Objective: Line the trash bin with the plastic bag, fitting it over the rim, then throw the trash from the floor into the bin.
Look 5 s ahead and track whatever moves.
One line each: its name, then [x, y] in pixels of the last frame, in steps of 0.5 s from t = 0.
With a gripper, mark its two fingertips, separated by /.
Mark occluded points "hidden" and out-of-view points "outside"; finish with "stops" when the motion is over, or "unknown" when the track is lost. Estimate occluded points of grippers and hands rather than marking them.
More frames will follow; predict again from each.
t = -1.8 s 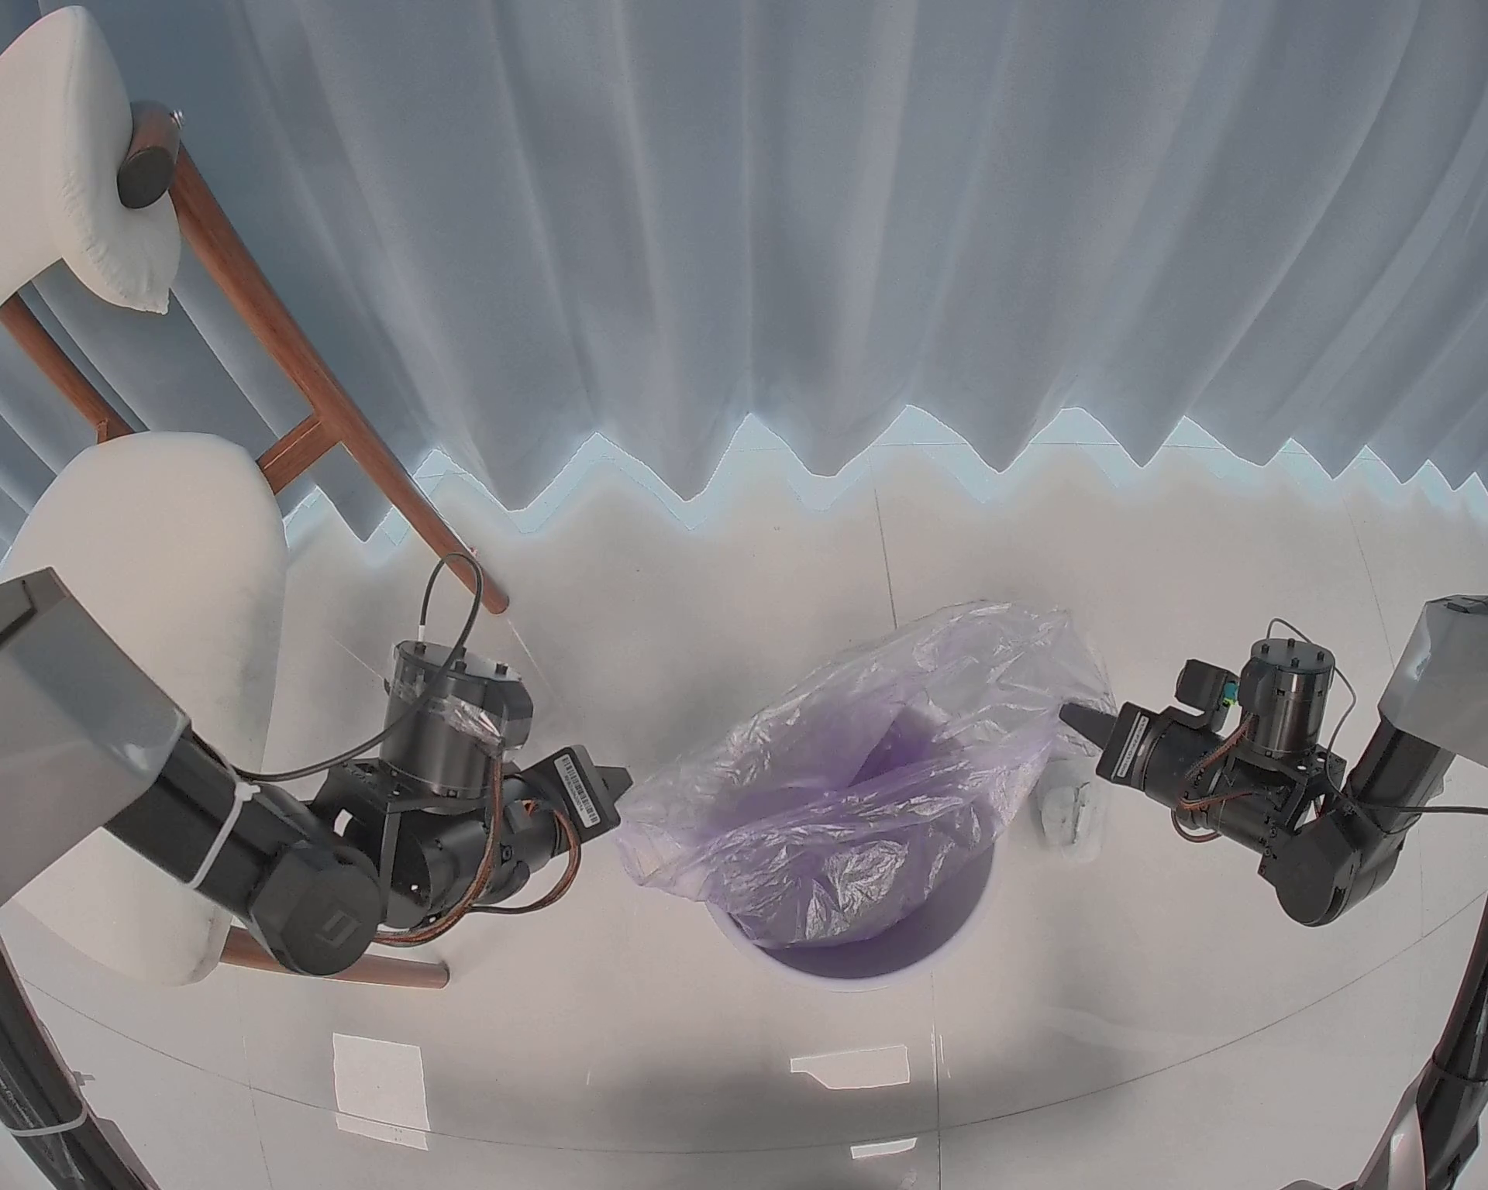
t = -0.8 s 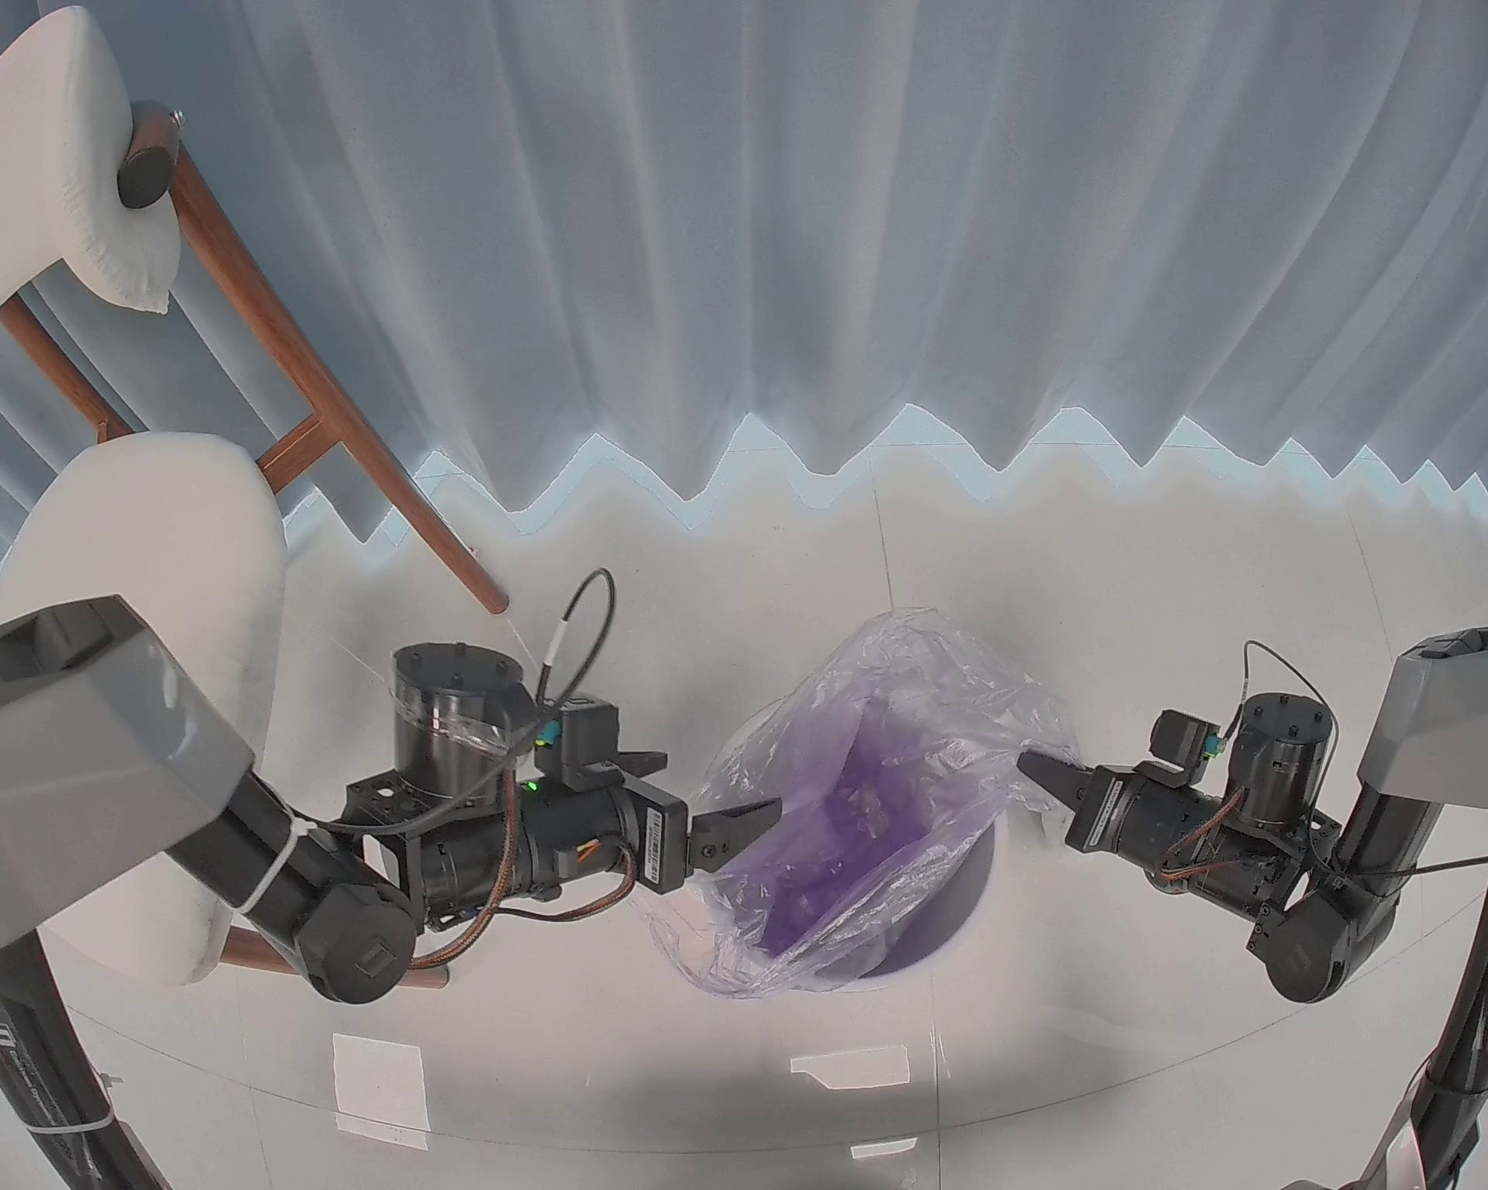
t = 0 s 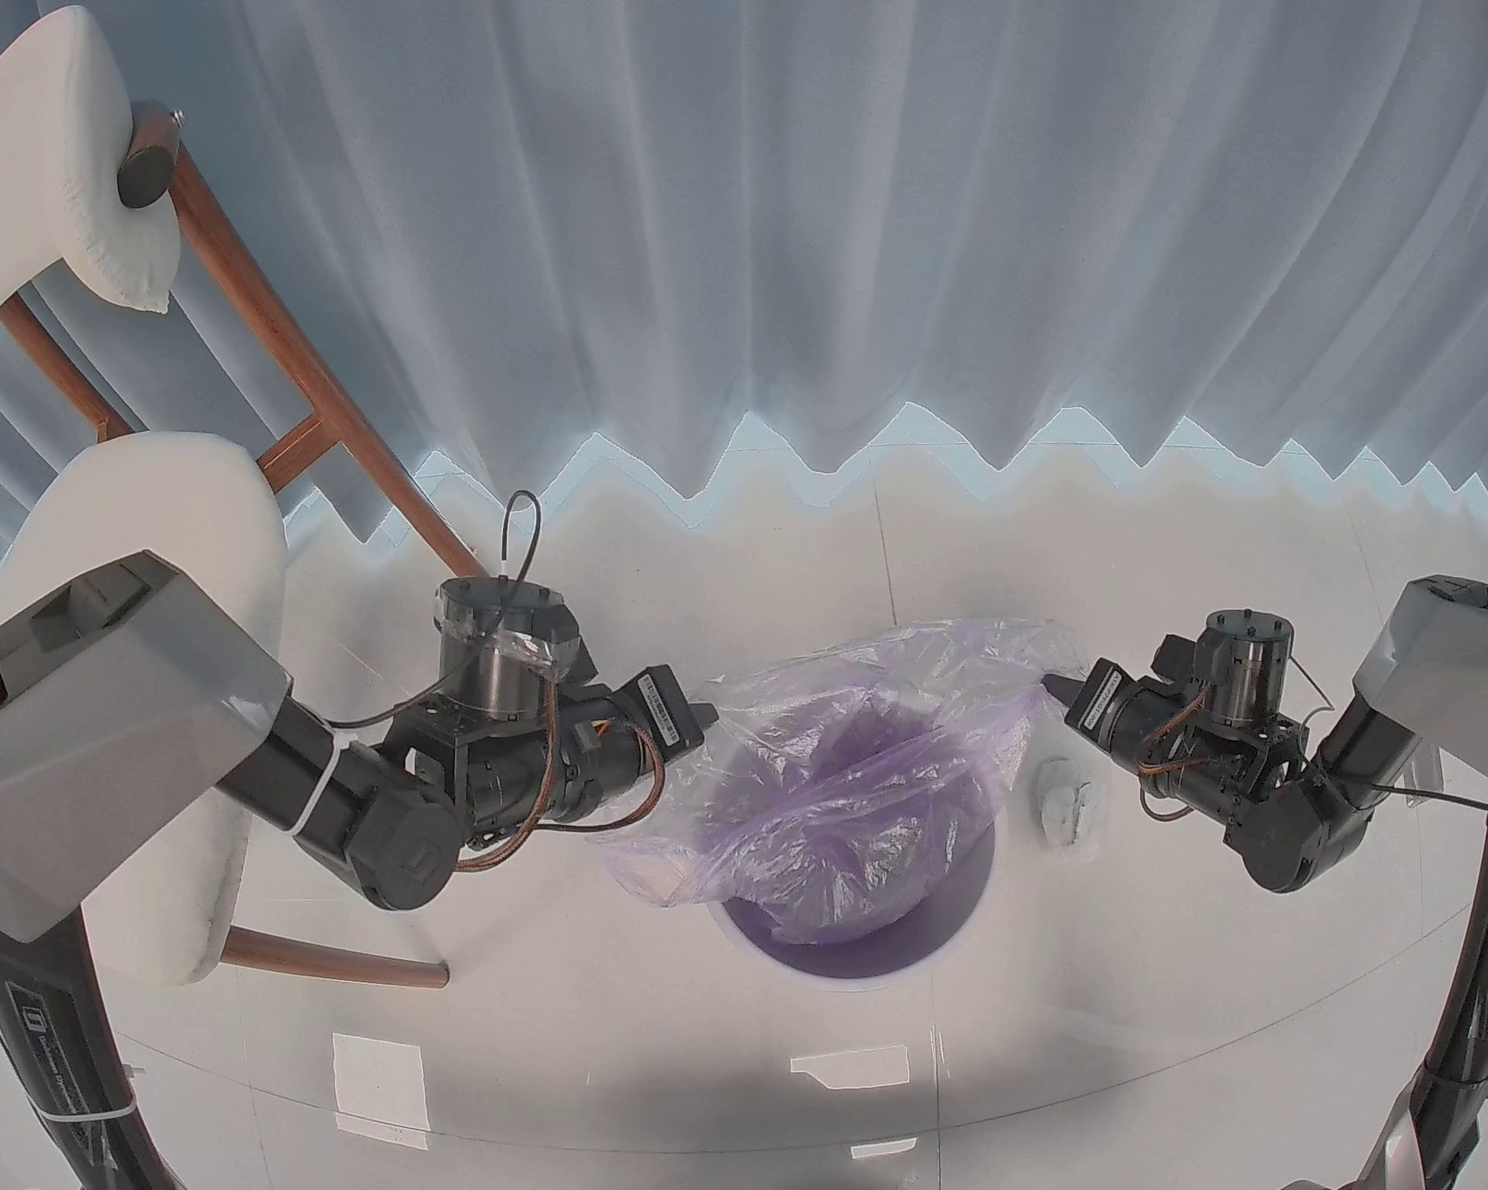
translucent purple plastic bag: [839, 783] [833, 758] [837, 804] [837, 803] [839, 792] [841, 799] [837, 810] [833, 823] [829, 827] stops
robot's left gripper: [708, 720]/[713, 717] [672, 708]/[677, 704] [671, 757]/[675, 753] [675, 762]/[679, 758] [677, 757]/[681, 754] [669, 794]/[673, 790] [645, 810]/[649, 806] [582, 829]/[658, 755] [546, 877]/[618, 804] [506, 884]/[576, 814] [522, 893]/[595, 827]
robot's right gripper: [1049, 687]/[1052, 689] [1047, 670]/[1051, 674] [1040, 742]/[1043, 745] [1028, 753]/[1031, 757] [1022, 720]/[1025, 723] [1024, 767]/[1028, 770] [1038, 799]/[1044, 805] [1040, 773]/[1090, 832] [987, 763]/[1031, 858] [909, 731]/[958, 829] [920, 794]/[924, 803]

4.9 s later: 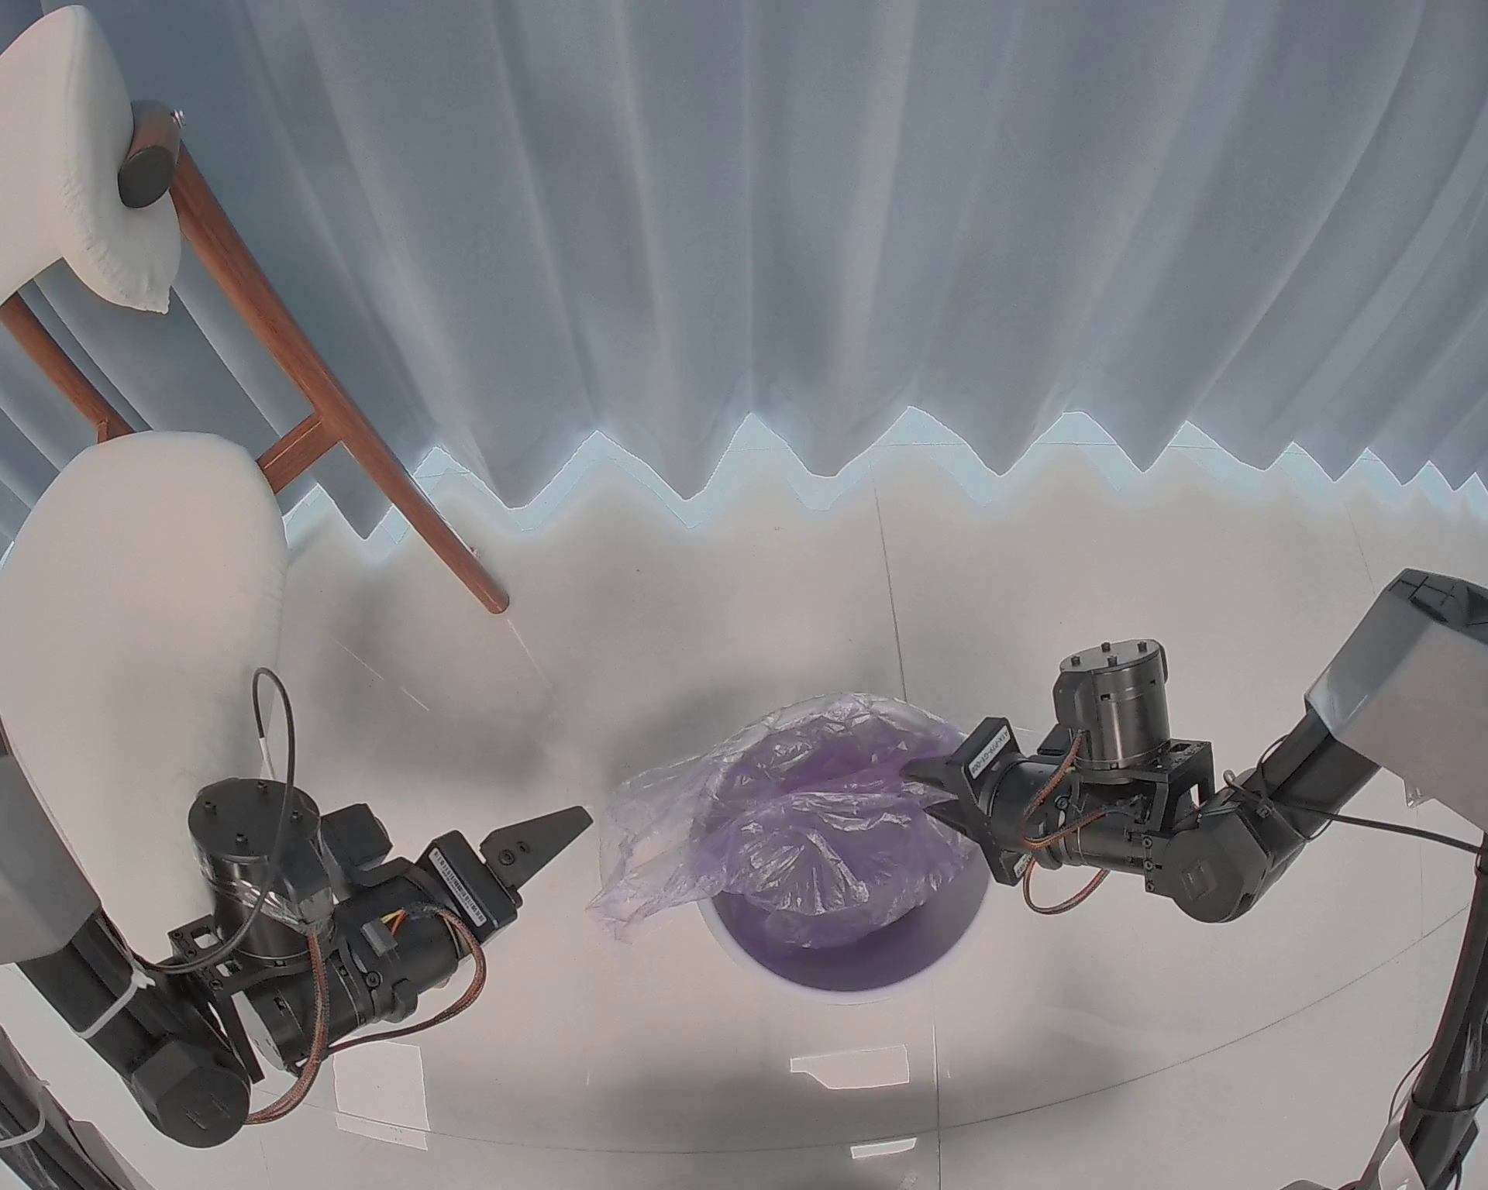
translucent purple plastic bag: [818, 825] [828, 831] [842, 851] [846, 830] [837, 744] [832, 746] [829, 756] stops
round purple trash bin: [846, 853] [846, 853] [846, 851] [851, 825] [849, 755] stops
robot's left gripper: [514, 890]/[586, 822] [562, 921]/[647, 868] [608, 1013]/[710, 987] [629, 998]/[723, 971] [635, 937]/[722, 902] [649, 914]/[738, 870] [679, 910]/[766, 866] [719, 893]/[728, 888] [700, 860]/[704, 858] [695, 845]/[750, 811] [687, 849]/[771, 797]
robot's right gripper: [909, 777]/[925, 808] [951, 863]/[955, 869] [972, 980]/[977, 984] [972, 983]/[976, 987] [921, 848]/[924, 851] [924, 902]/[928, 904] [887, 967]/[967, 998] [931, 918]/[1001, 965] [969, 825]/[1034, 877] [971, 790]/[1033, 844] [967, 786]/[1030, 838]

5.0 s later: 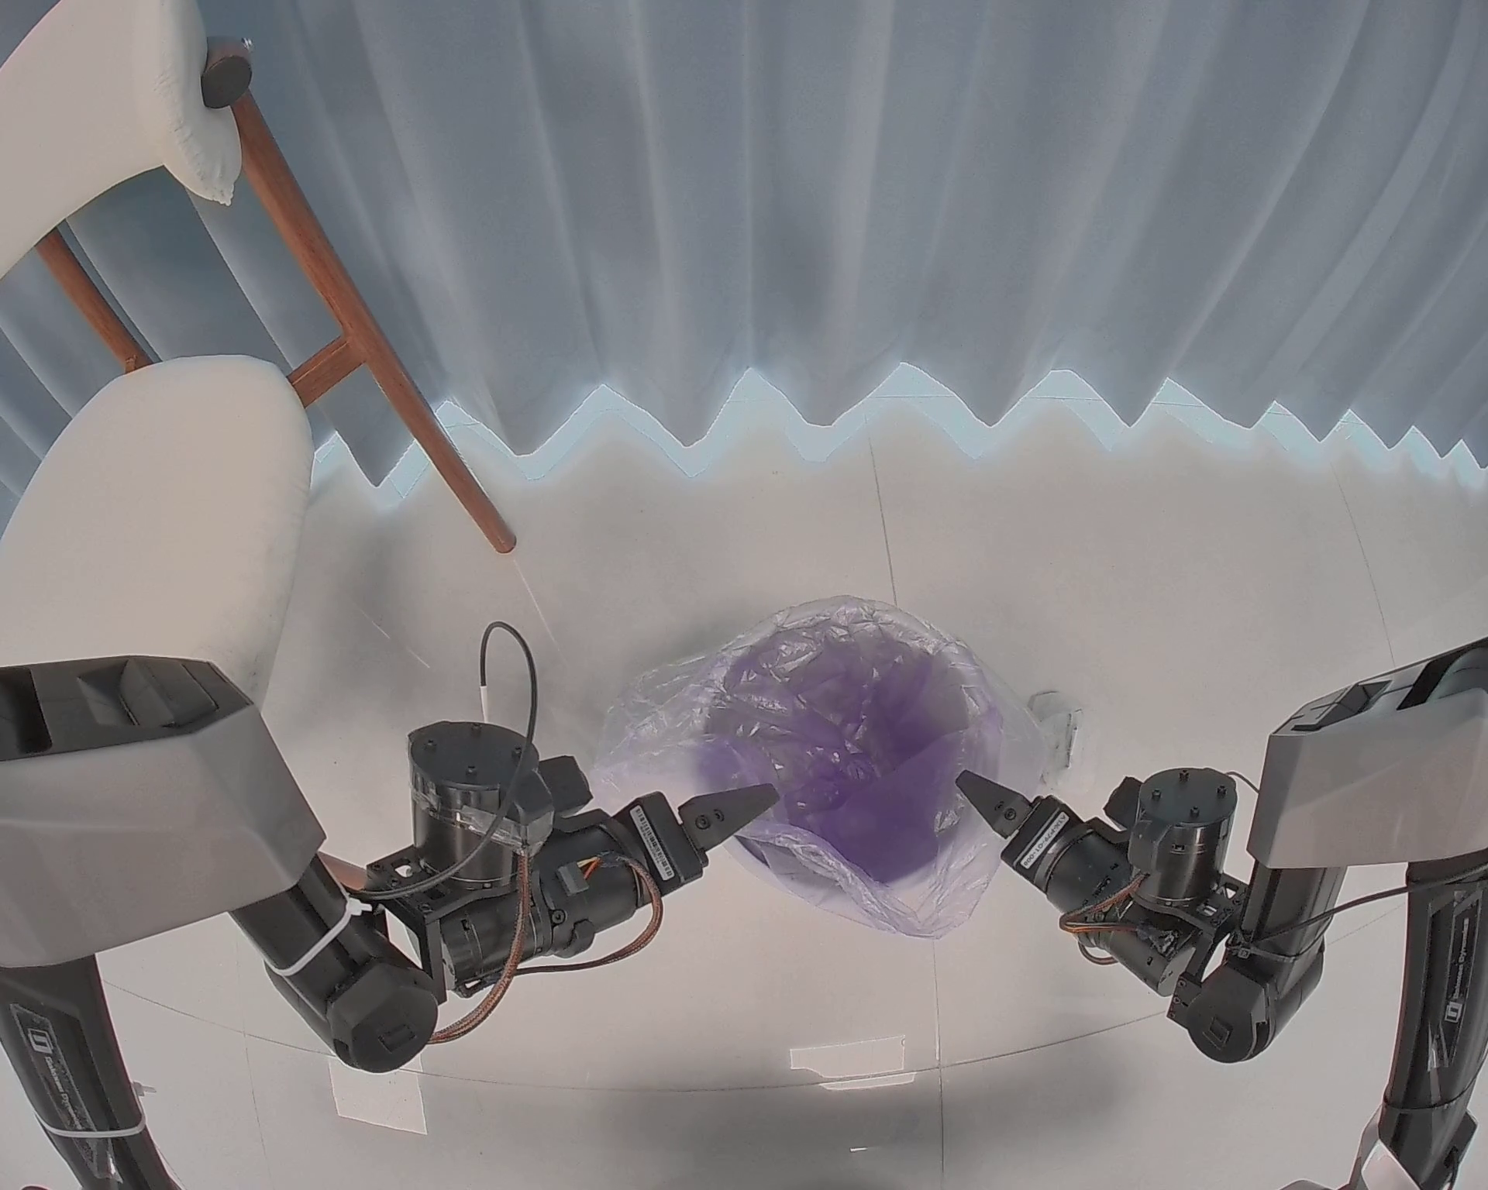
robot's left gripper: [687, 849]/[771, 797] [695, 851]/[780, 800] [716, 843]/[720, 841] [656, 917]/[660, 915] [657, 922]/[661, 921] [670, 912]/[675, 909] [682, 912]/[704, 901] [600, 938]/[695, 892] [530, 822]/[607, 756] [576, 793]/[644, 732] [630, 764]/[633, 761]
robot's right gripper: [967, 786]/[1030, 838] [982, 797]/[1032, 837] [1013, 821]/[1017, 824] [1022, 852]/[1026, 855] [1005, 836]/[1009, 838] [1007, 806]/[1011, 808] [994, 799]/[1043, 838] [1018, 799]/[1077, 852] [1034, 784]/[1092, 841] stops

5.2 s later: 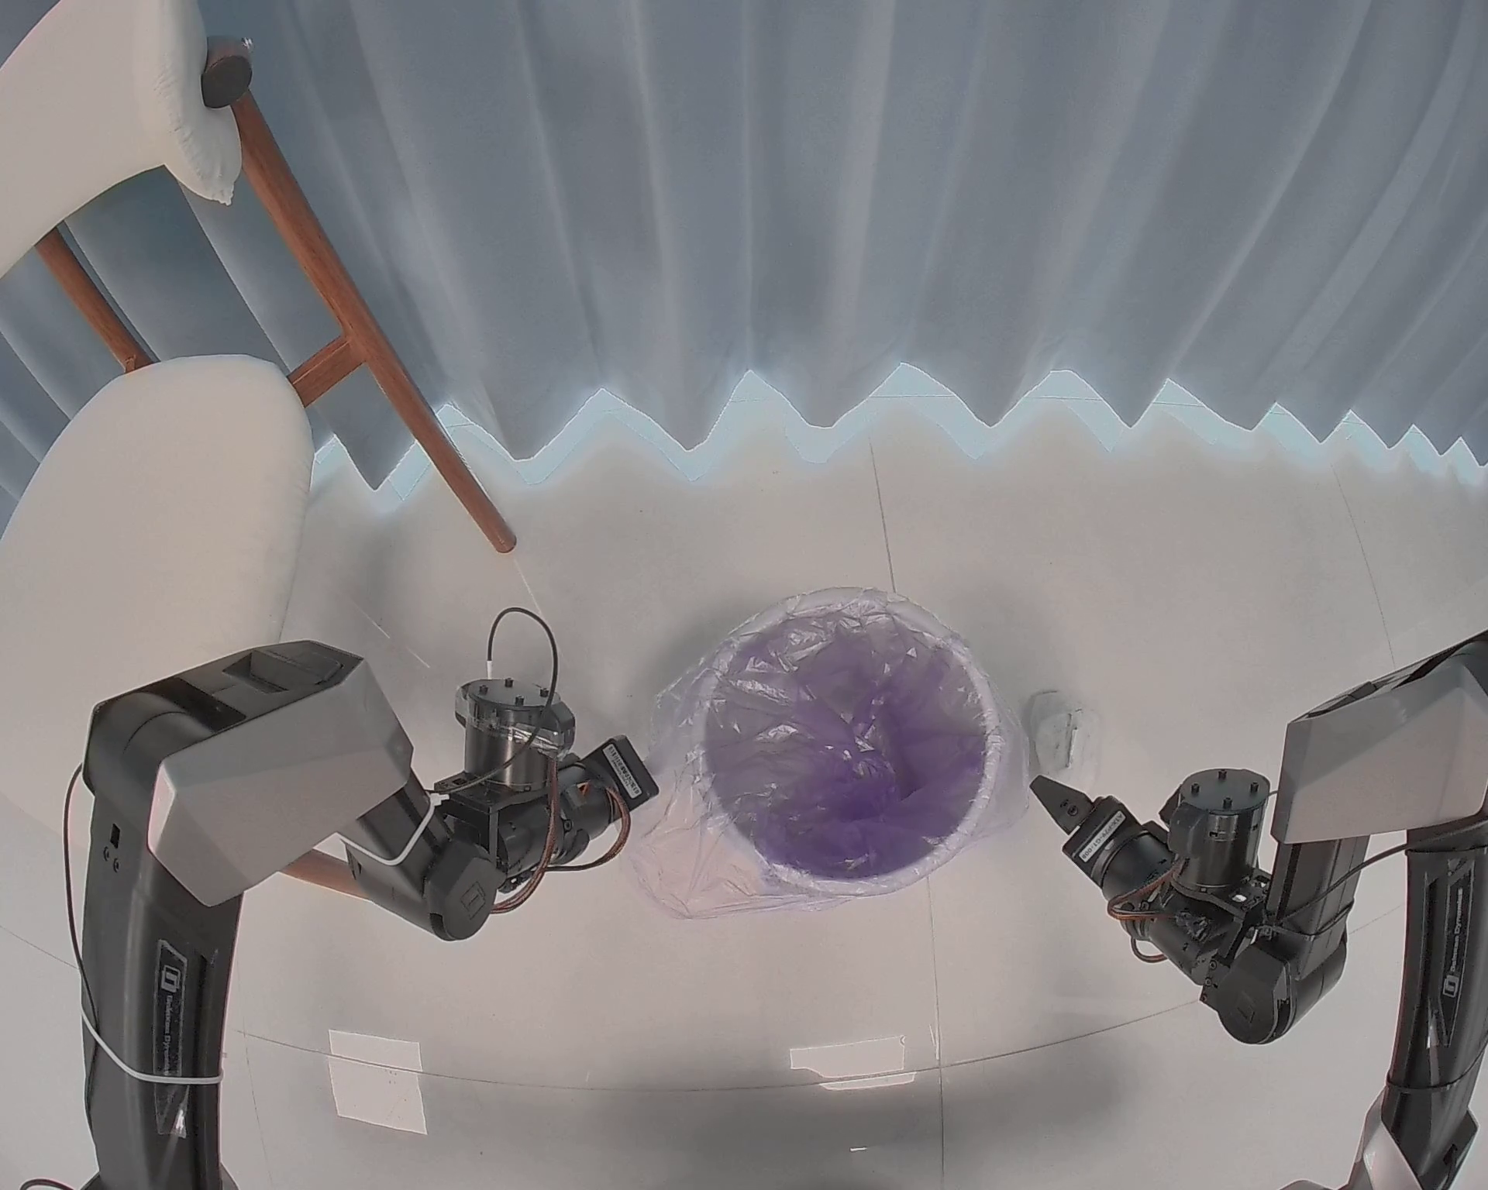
robot's left gripper: [647, 773]/[650, 771] [595, 797]/[599, 795] [580, 792]/[584, 789] [641, 773]/[645, 770] [673, 739]/[676, 737] [685, 752]/[688, 749] [619, 708]/[622, 704] [495, 755]/[500, 753] [279, 704]/[348, 671] [128, 773]/[201, 754] [42, 852]/[111, 835]
robot's right gripper: [1040, 791]/[1098, 848] [1043, 794]/[1101, 852] [1043, 801]/[1101, 860] [1046, 814]/[1104, 872] [1046, 816]/[1104, 877] [1043, 821]/[1102, 881] [1062, 815]/[1116, 882] [1130, 823]/[1178, 897] [1185, 781]/[1232, 849] [1130, 799]/[1193, 841] [1103, 816]/[1178, 830]

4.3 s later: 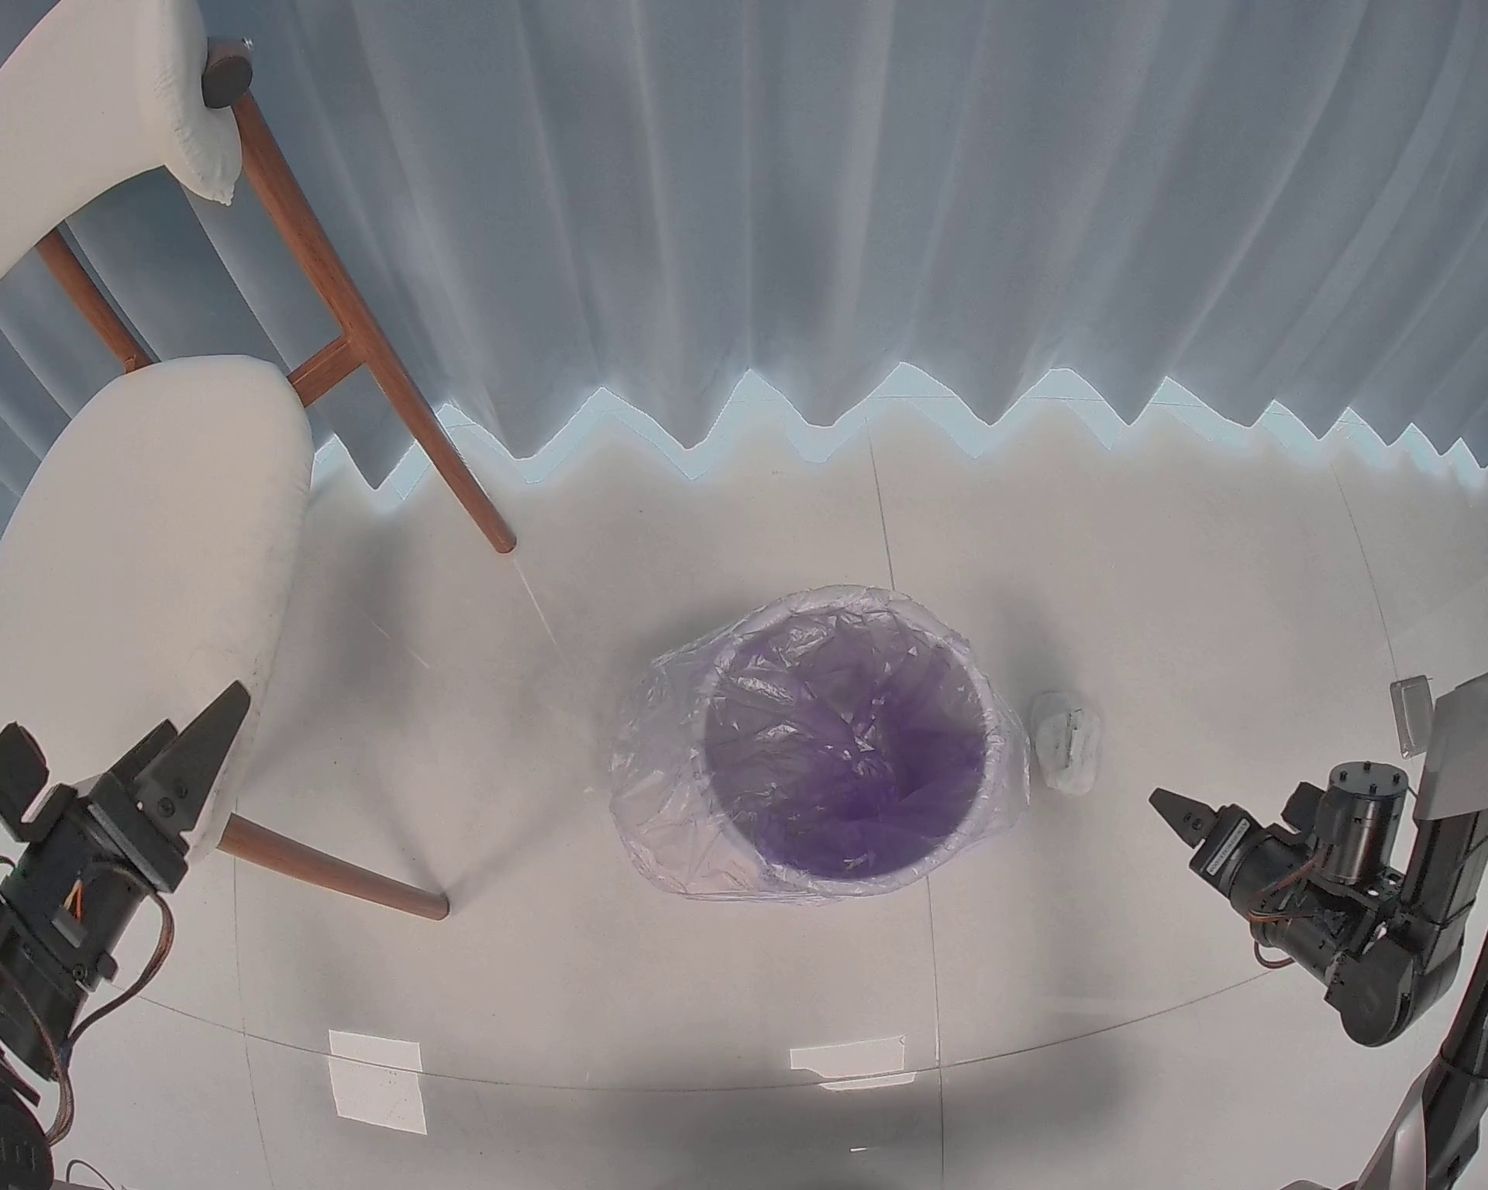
robot's left gripper: [172, 728]/[241, 698] [68, 828]/[140, 811] [39, 885]/[115, 889] [35, 868]/[107, 884] [31, 839]/[100, 860] [82, 781]/[148, 817] [197, 701]/[279, 744] [283, 680]/[363, 681] [371, 677]/[458, 652] [438, 698]/[525, 661] [447, 731]/[528, 704]
robot's right gripper: [1158, 804]/[1216, 853] [1106, 812]/[1174, 844] [1108, 808]/[1185, 817] [1041, 824]/[1116, 844] [981, 839]/[1060, 864] [982, 790]/[1049, 836] [1040, 794]/[1099, 847] [1025, 819]/[1044, 833] [1013, 825]/[1017, 828] [991, 803]/[1056, 849] [1002, 795]/[1073, 847]

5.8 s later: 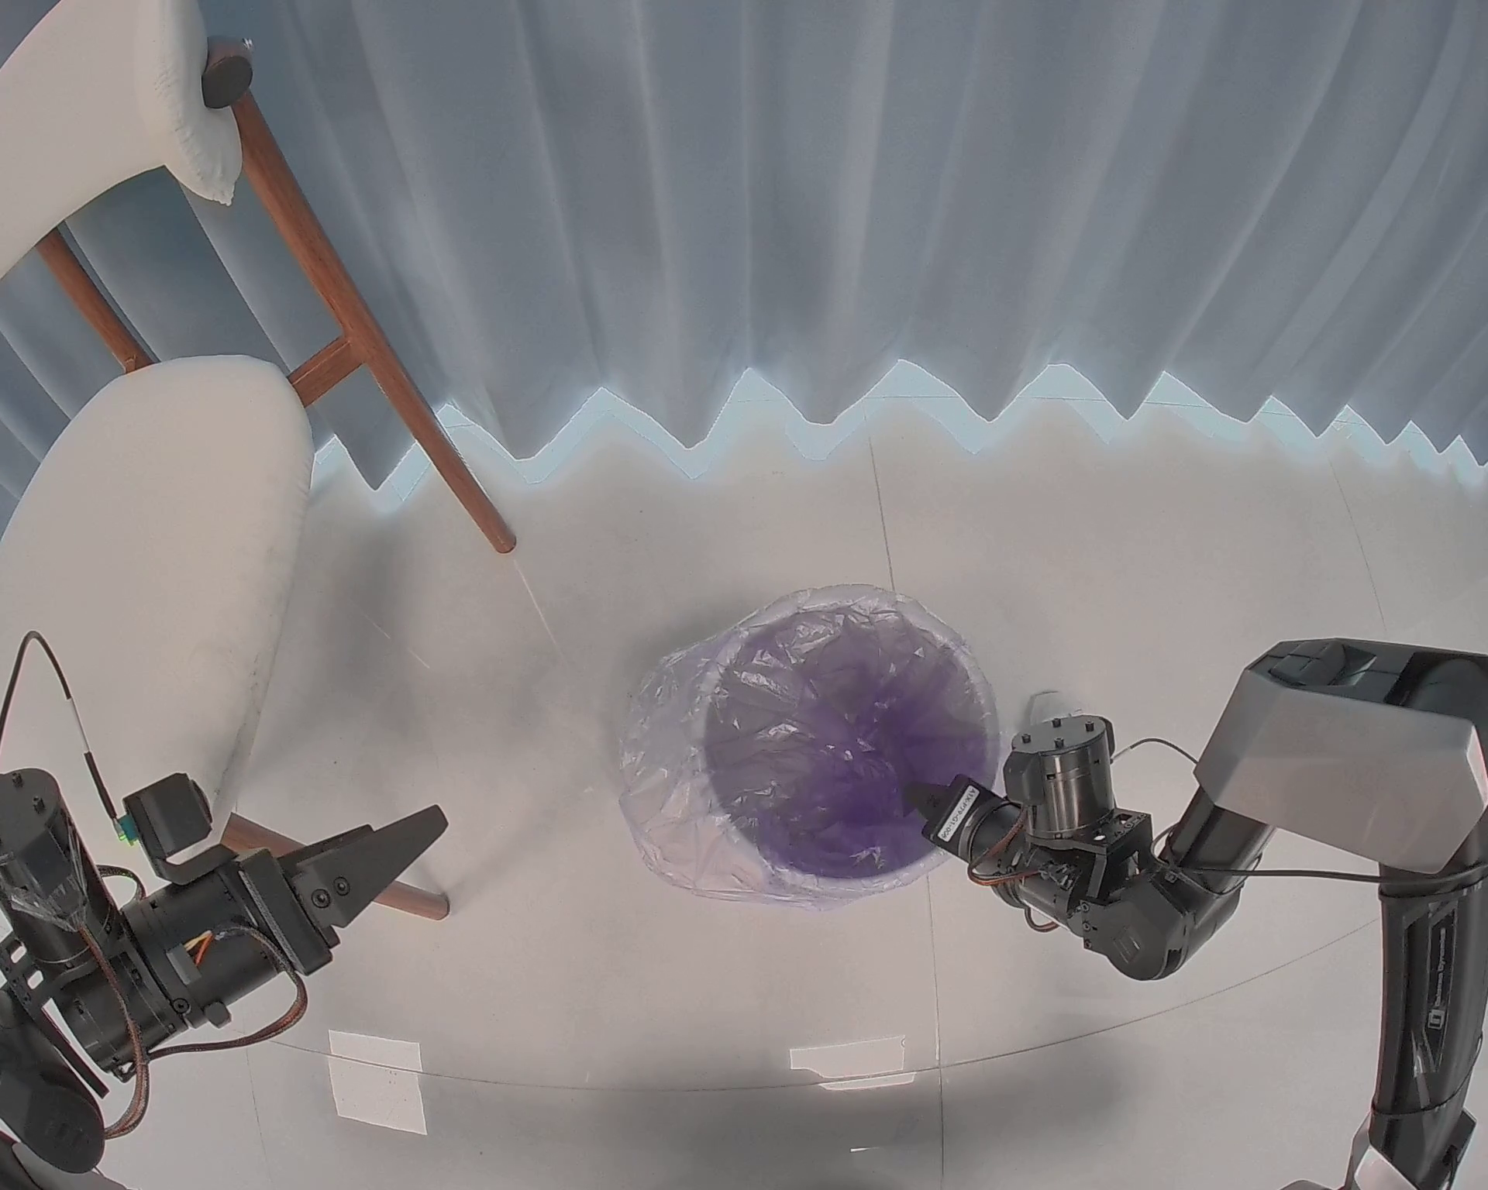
translucent purple plastic bag: [814, 748] [815, 795] [815, 841] [816, 888] [815, 888] [815, 886] [825, 872] [849, 848] [862, 833] [838, 848] [814, 862]
round purple trash bin: [849, 744] [854, 781] [860, 818] [865, 855] [865, 855] [865, 852] [870, 836] [885, 818] [890, 808] [854, 824] [818, 841]
robot's left gripper: [373, 832]/[438, 821] [377, 824]/[441, 815] [450, 819]/[505, 782] [532, 827]/[586, 790] [583, 841]/[613, 825] [586, 834]/[589, 832] [568, 839]/[571, 837] [479, 797]/[537, 748] [521, 832]/[613, 833] [594, 854]/[714, 872] [624, 890]/[725, 898]
robot's right gripper: [914, 791]/[972, 826] [950, 807]/[965, 816] [995, 851]/[1006, 855] [997, 864]/[1007, 866] [995, 866]/[1005, 868] [999, 862]/[1009, 865] [1002, 851]/[1011, 854] [1026, 825]/[1036, 829] [1031, 807]/[1043, 810] [991, 818]/[1004, 820] [958, 831]/[972, 832]

